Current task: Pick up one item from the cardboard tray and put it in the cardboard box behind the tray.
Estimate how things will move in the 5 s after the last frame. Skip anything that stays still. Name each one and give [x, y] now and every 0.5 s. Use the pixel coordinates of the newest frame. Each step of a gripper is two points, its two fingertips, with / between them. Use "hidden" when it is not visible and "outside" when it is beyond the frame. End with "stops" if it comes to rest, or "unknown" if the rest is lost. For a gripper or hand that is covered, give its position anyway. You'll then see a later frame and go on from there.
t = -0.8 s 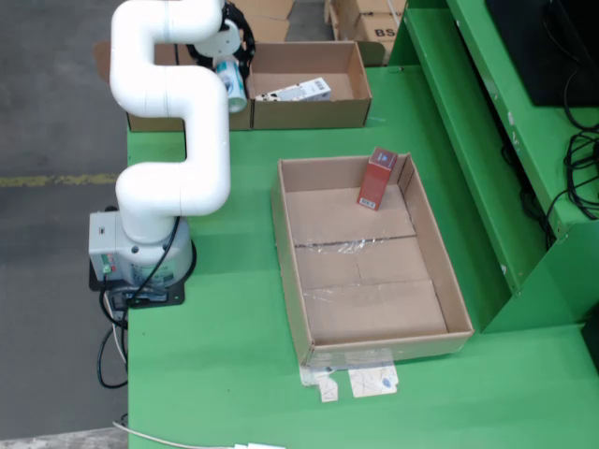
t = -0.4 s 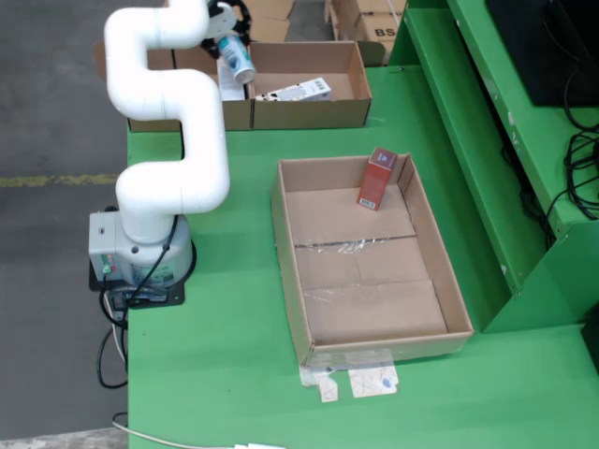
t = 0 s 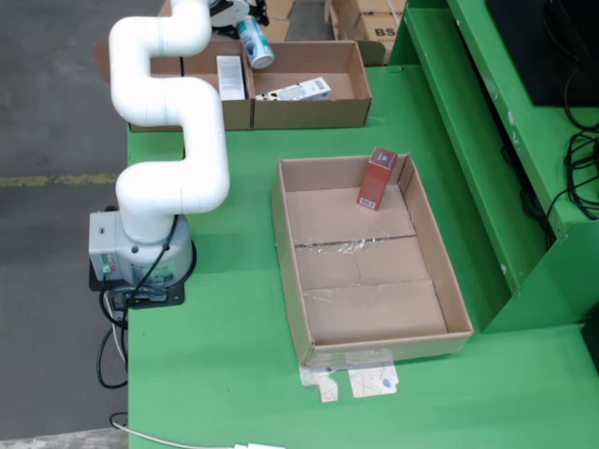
white and teal spray can: [252, 37] [252, 37] [252, 37] [253, 37] [253, 37] [253, 37] [253, 37] [256, 40] [271, 57] [271, 63] [270, 66]
black robot gripper: [234, 35]/[265, 22] [234, 35]/[265, 22] [235, 35]/[265, 22] [235, 35]/[266, 22] [235, 35]/[266, 22] [235, 35]/[266, 22] [235, 35]/[266, 22] [234, 35]/[267, 20] [227, 38]/[275, 13] [221, 40]/[278, 8] [221, 40]/[278, 8]

